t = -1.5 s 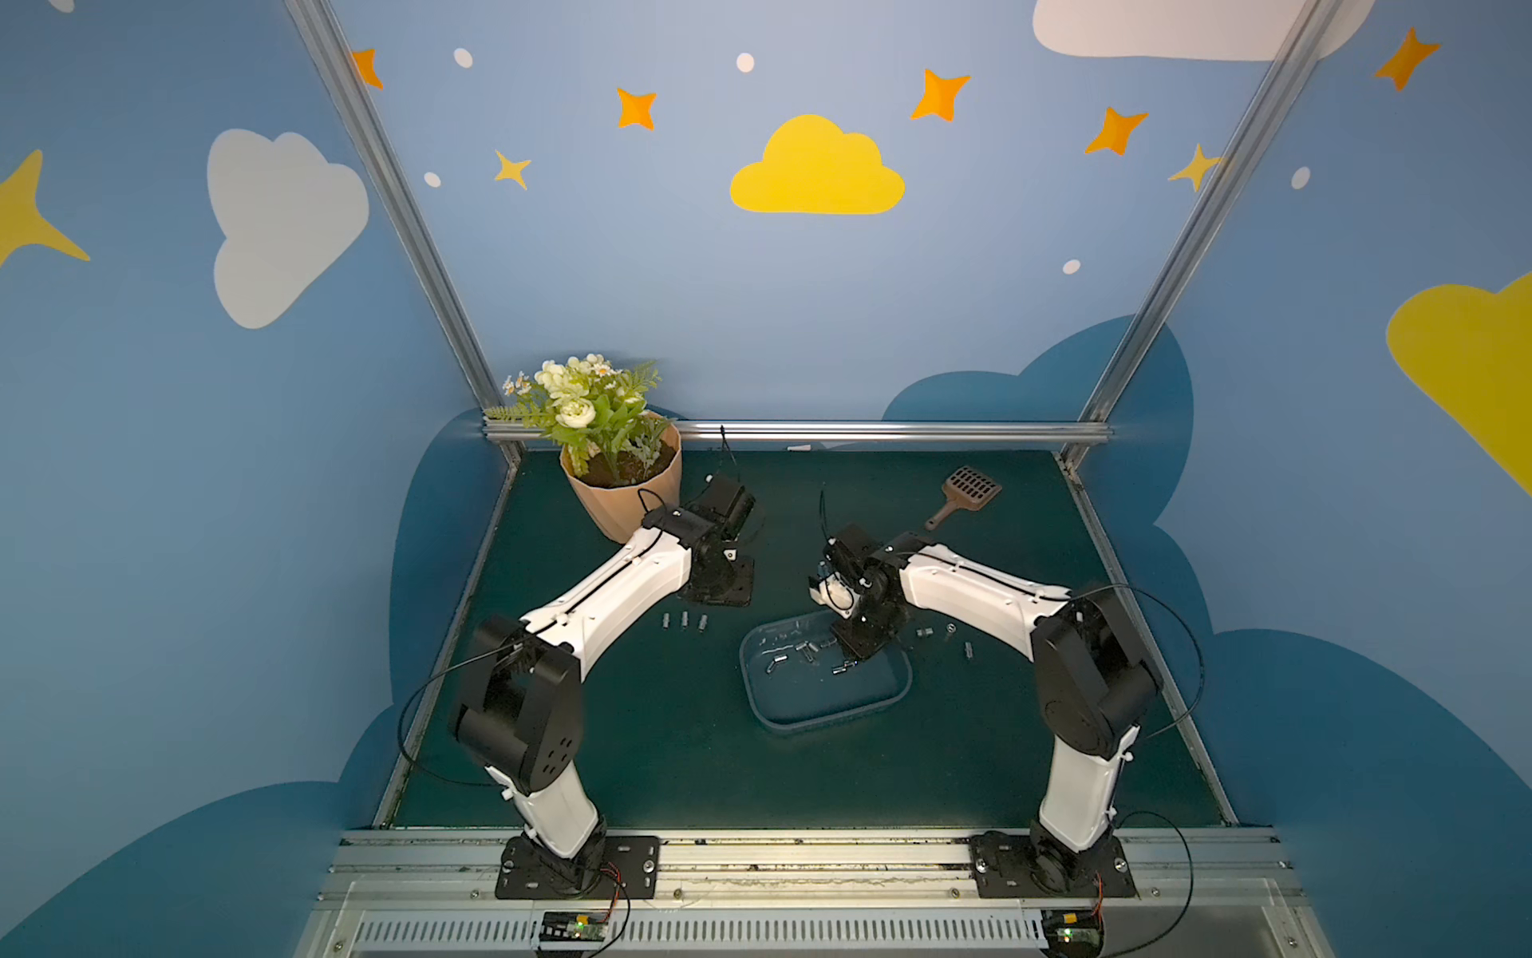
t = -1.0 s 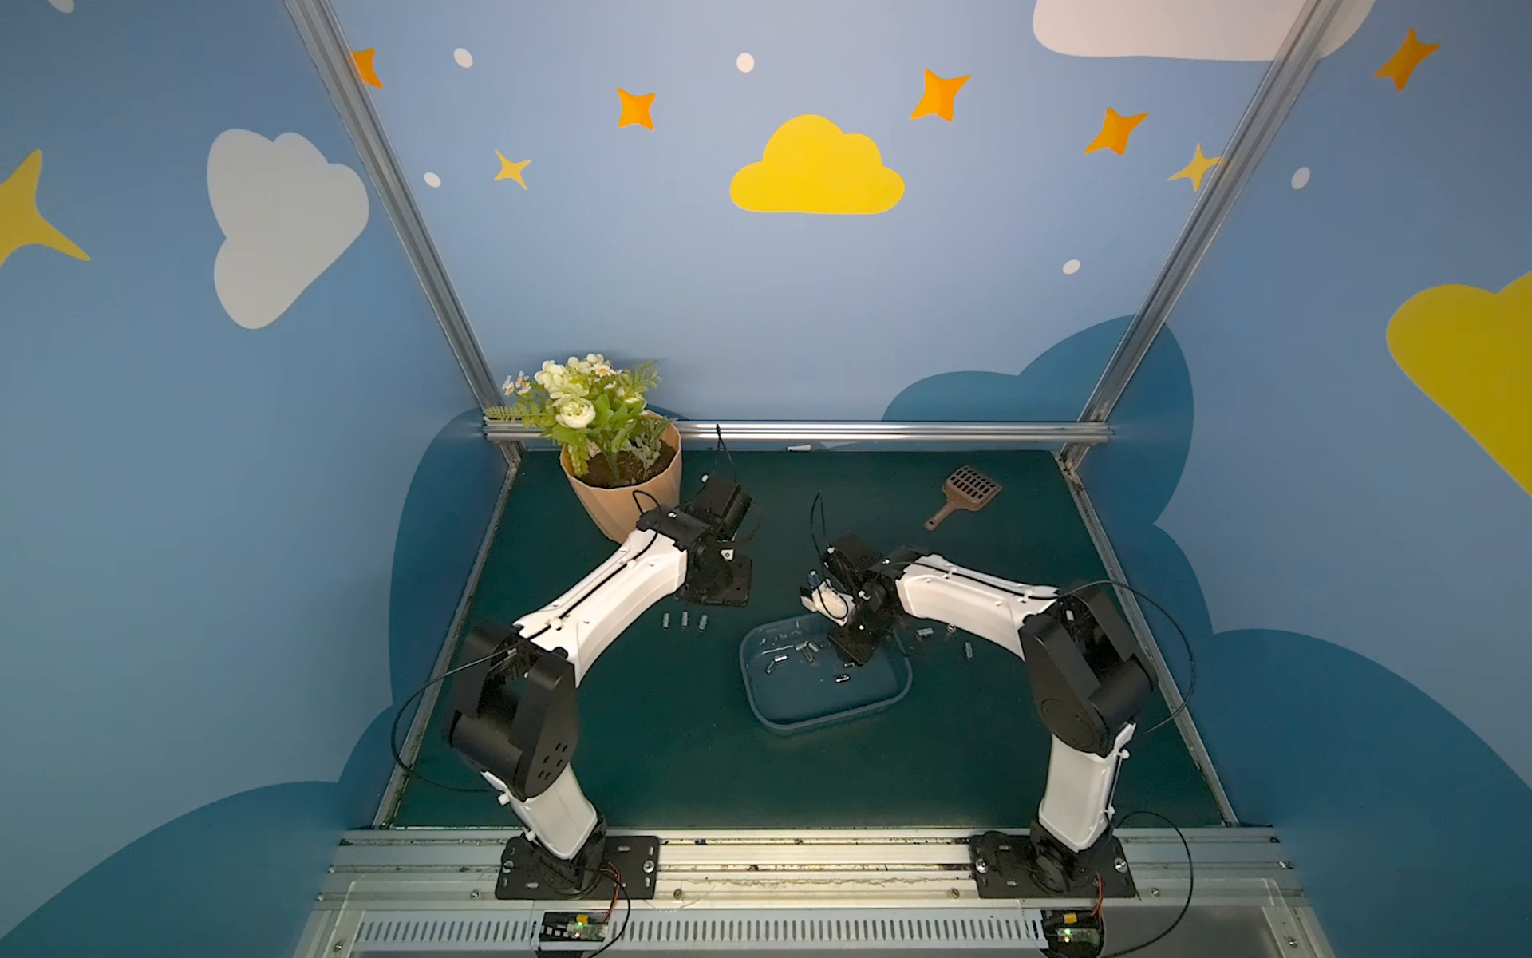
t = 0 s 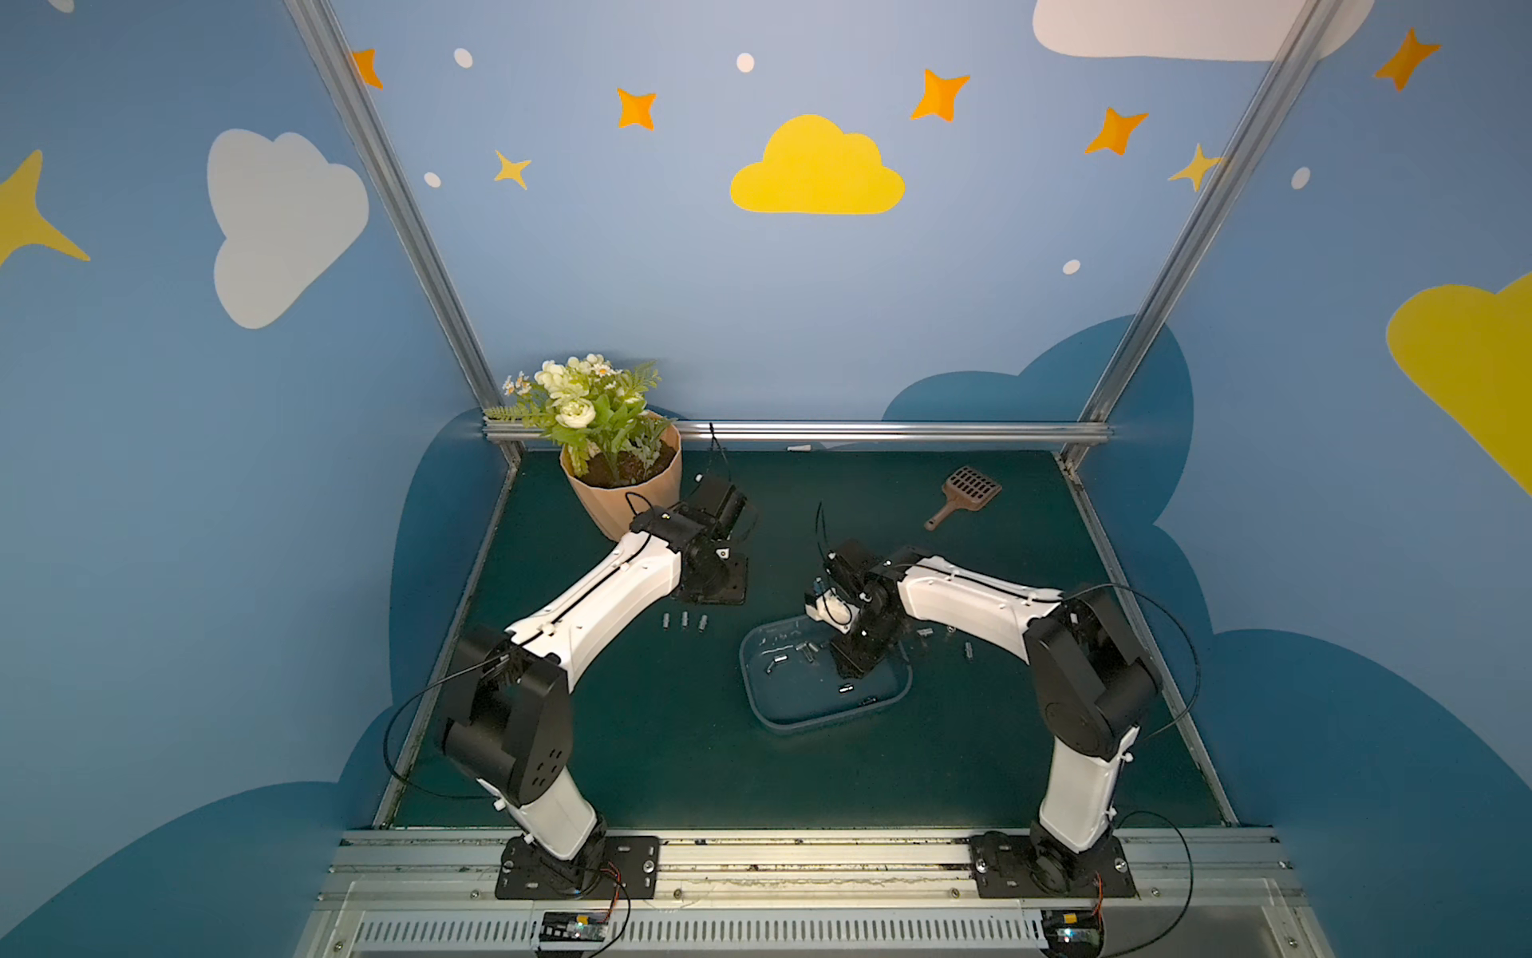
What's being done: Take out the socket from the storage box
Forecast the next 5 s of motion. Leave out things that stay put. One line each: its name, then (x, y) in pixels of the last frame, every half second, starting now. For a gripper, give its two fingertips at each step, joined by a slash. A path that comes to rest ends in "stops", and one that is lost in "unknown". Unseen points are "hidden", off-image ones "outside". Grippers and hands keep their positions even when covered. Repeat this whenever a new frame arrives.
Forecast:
small metal socket: (812, 647) hidden hidden hidden hidden hidden hidden hidden (943, 654) stops
left gripper: (711, 594)/(723, 594) (708, 597)/(720, 597) (706, 599)/(718, 599) (703, 601)/(715, 601) (701, 601)/(713, 601) (710, 590)/(722, 590) (715, 594)/(727, 594) (738, 607)/(750, 610) (759, 624)/(771, 627) (783, 637)/(795, 639) (793, 647)/(805, 650)
right gripper: (850, 673)/(859, 666) (836, 666)/(845, 660) (822, 659)/(830, 654) (812, 654)/(819, 649) (816, 649)/(823, 644) (928, 618)/(935, 615) (947, 647)/(954, 647) (941, 654)/(951, 654) (953, 630)/(964, 630) stops

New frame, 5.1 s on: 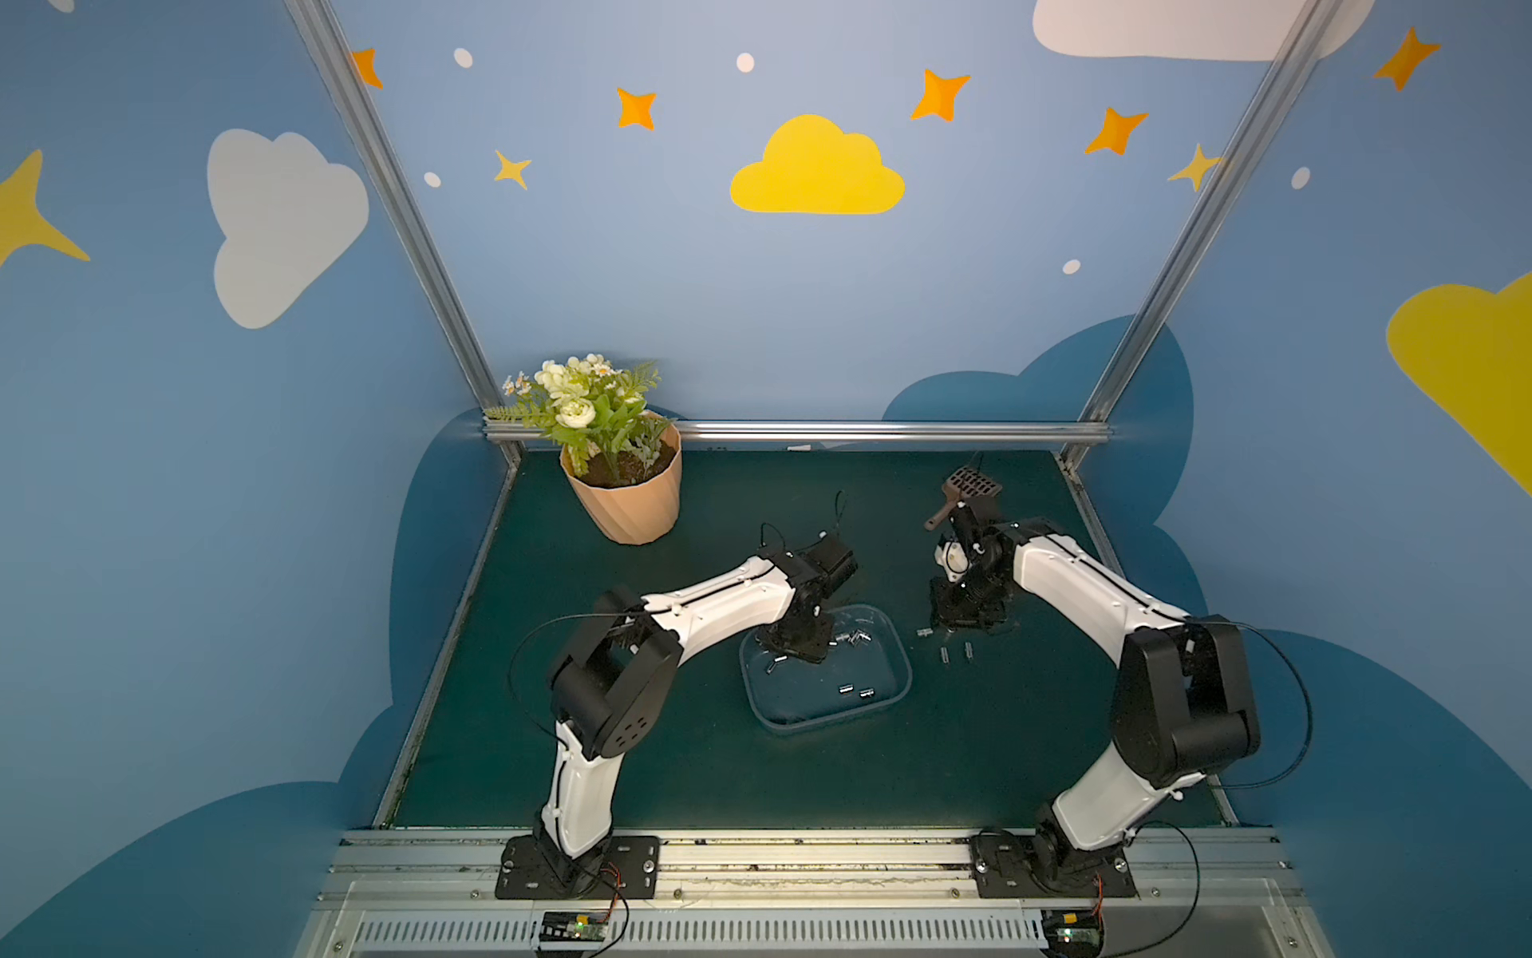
left gripper: (795, 649)/(807, 651) (796, 647)/(808, 650) (798, 646)/(808, 648) (800, 644)/(809, 647) (802, 642)/(810, 644) (804, 639)/(812, 642) (804, 639)/(812, 642) (802, 620)/(809, 623) (755, 622)/(762, 623) (709, 623)/(716, 623) (716, 627)/(723, 627)

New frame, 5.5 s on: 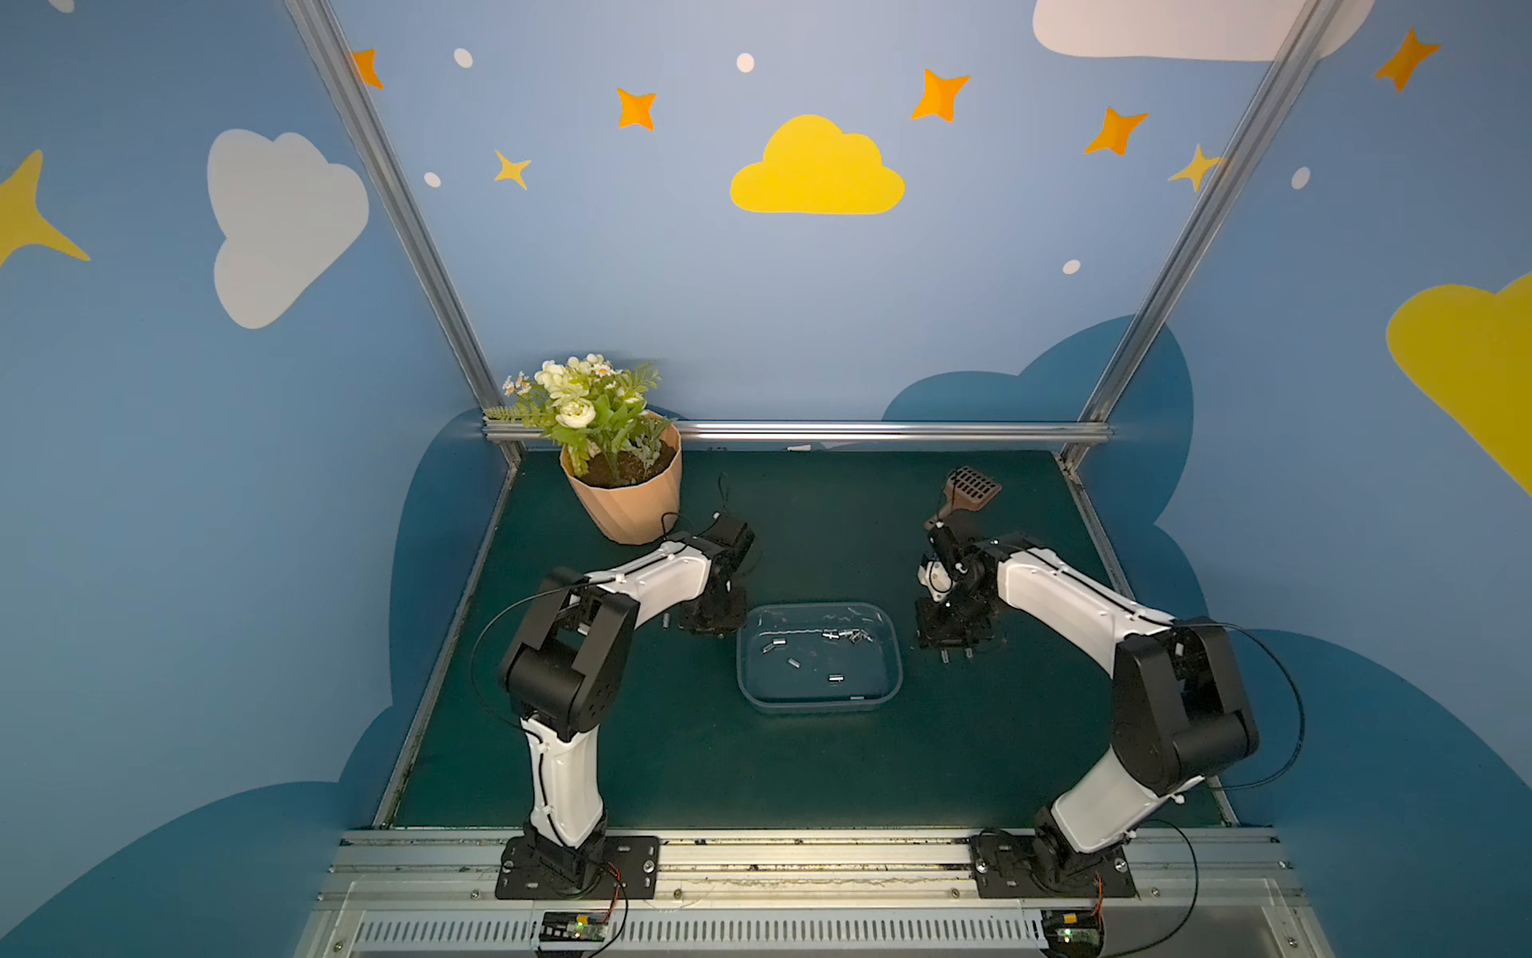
left gripper: (716, 630)/(725, 630) (716, 600)/(727, 600) (700, 594)/(712, 594) (684, 603)/(696, 603) (680, 608)/(692, 608) (680, 608)/(692, 608) (680, 608)/(692, 608) (685, 607)/(697, 607) (701, 607)/(713, 607) (728, 613)/(740, 613) (738, 620)/(750, 620)
right gripper: (941, 642)/(953, 642) (933, 626)/(945, 622) (867, 640)/(878, 634) (808, 661)/(818, 653) (795, 668)/(804, 661) (797, 665)/(804, 660) (805, 650)/(813, 645) (853, 622)/(860, 618) (927, 597)/(934, 595) (951, 603)/(959, 603) (938, 611)/(946, 608)

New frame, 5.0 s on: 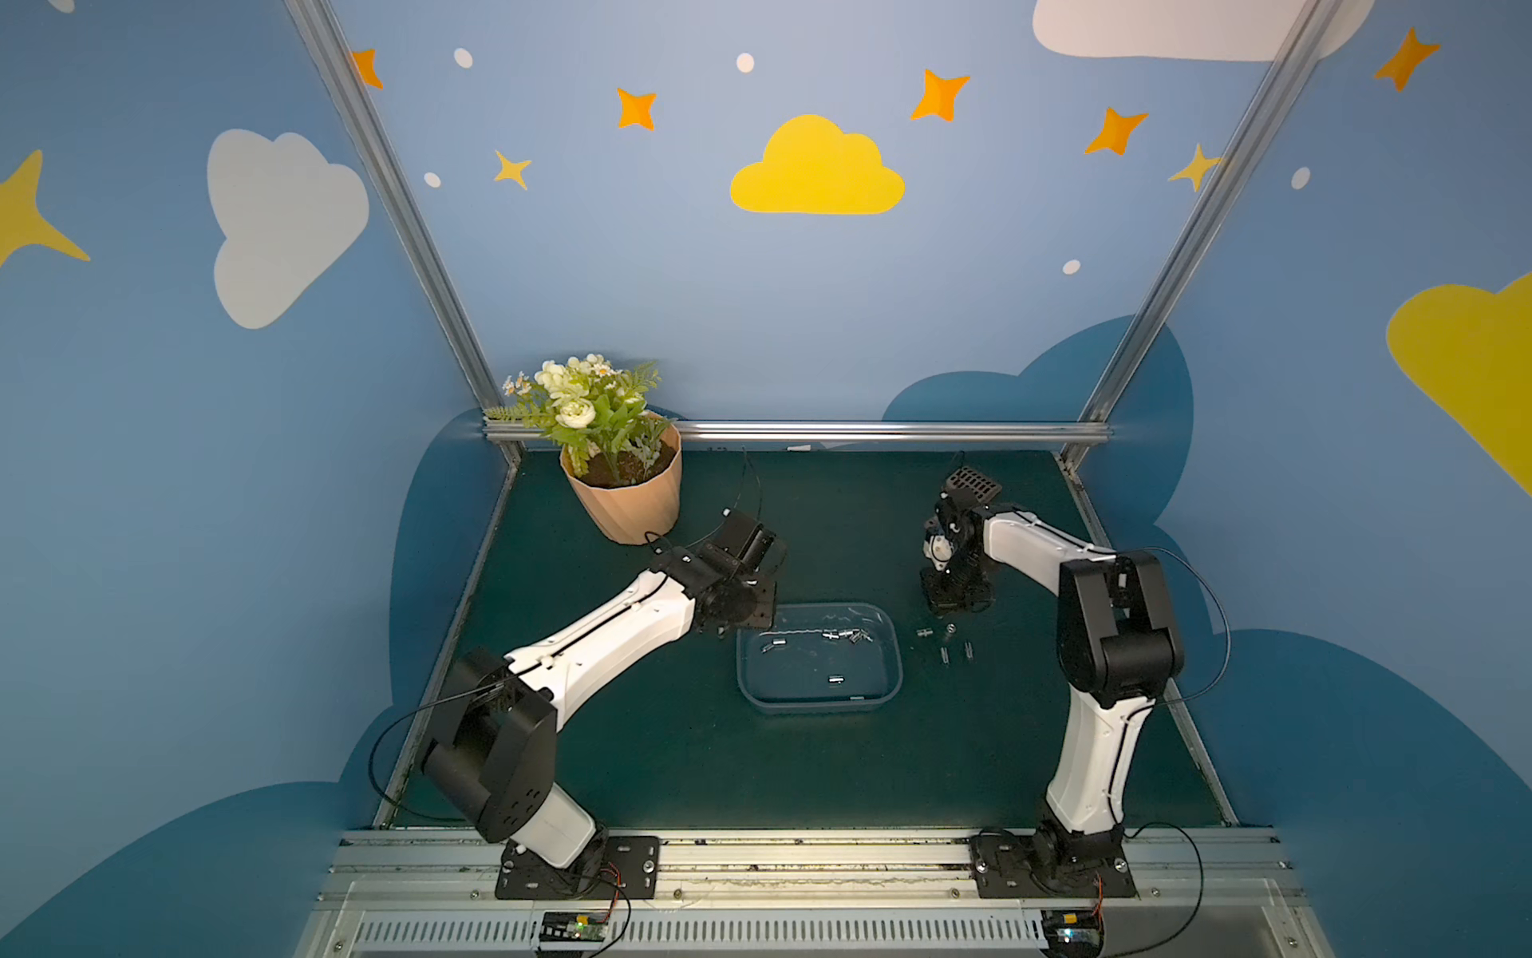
left gripper: (737, 620)/(749, 620) (749, 620)/(761, 622) (761, 622)/(773, 624) (775, 635)/(787, 637) (775, 642)/(787, 644) (775, 642)/(787, 644) (775, 642)/(786, 644) (775, 643)/(784, 645) (775, 644)/(783, 647) (762, 592)/(769, 592) (714, 571)/(721, 571)

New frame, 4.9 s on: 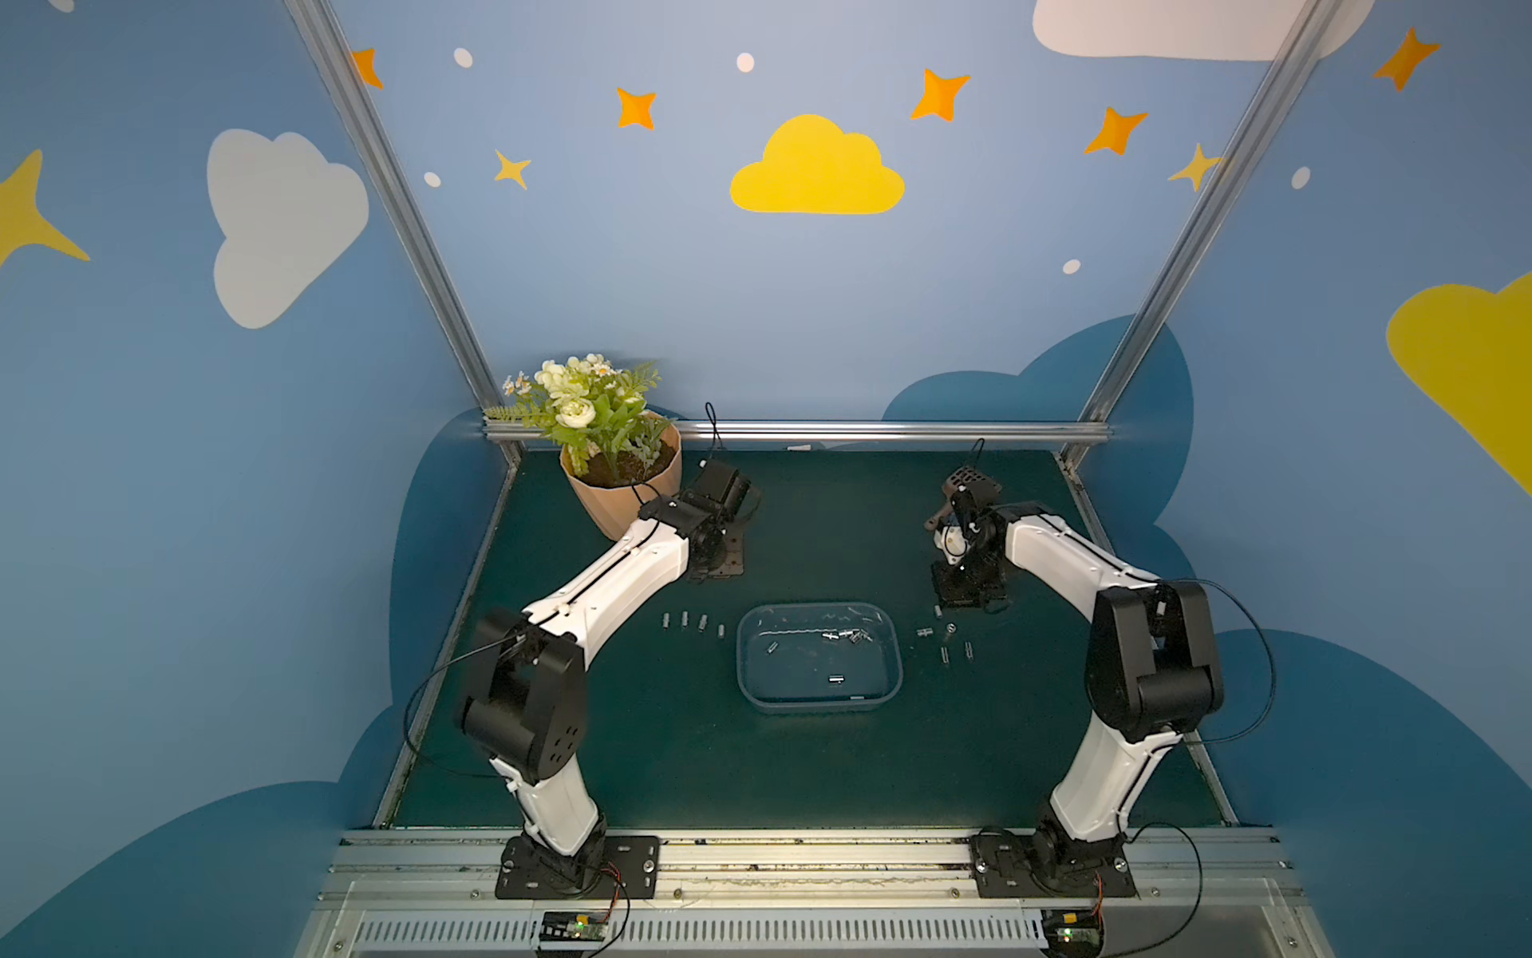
left gripper: (713, 568)/(720, 568) (716, 585)/(723, 585) (718, 596)/(726, 596) (713, 587)/(724, 587) (688, 568)/(700, 567) (642, 605)/(654, 601) (629, 621)/(642, 616) stops
right gripper: (955, 604)/(967, 604) (955, 604)/(967, 604) (954, 604)/(966, 604) (947, 602)/(959, 601) (902, 601)/(913, 596) (834, 624)/(844, 617) (793, 642)/(803, 635) (776, 650)/(786, 643) (772, 650)/(780, 644) (787, 640)/(794, 636) (835, 614)/(842, 609)

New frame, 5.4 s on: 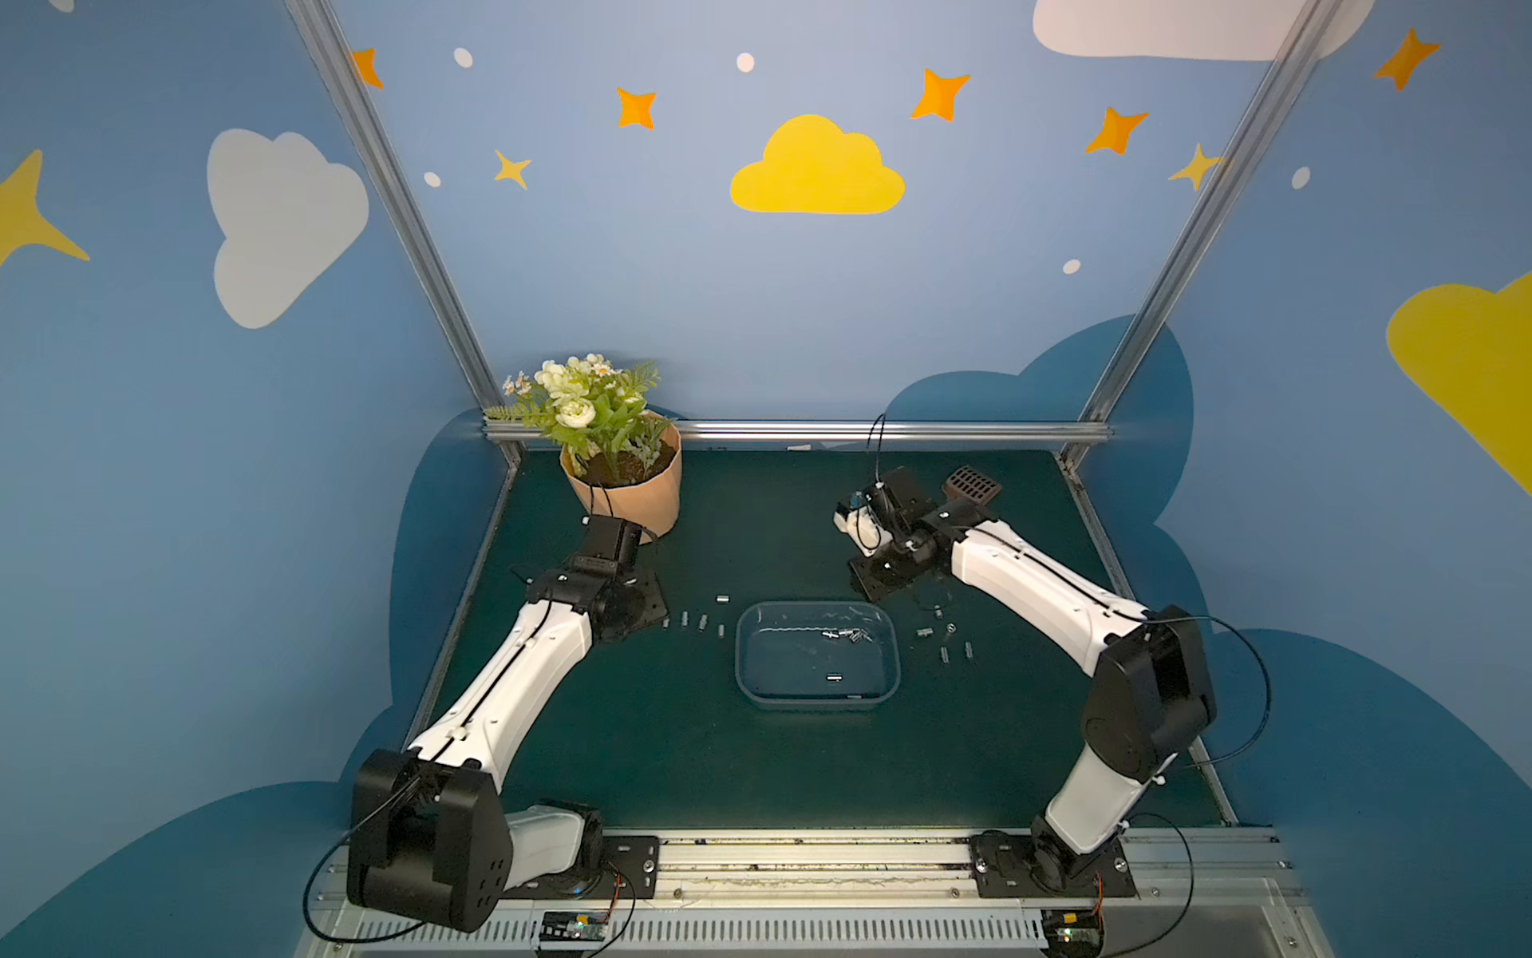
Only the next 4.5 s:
left gripper: (634, 618)/(646, 613) (639, 618)/(651, 613) (643, 618)/(655, 615) (646, 618)/(658, 616) (680, 606)/(692, 606) (761, 604)/(773, 606) (812, 623)/(823, 627) (817, 629)/(829, 634) (822, 635)/(834, 640) (828, 635)/(839, 640)
right gripper: (876, 592)/(883, 587) (913, 611)/(920, 608) (915, 614)/(922, 611) (912, 613)/(924, 611) (919, 604)/(931, 601) (936, 587)/(948, 587) (946, 589)/(958, 589) stops

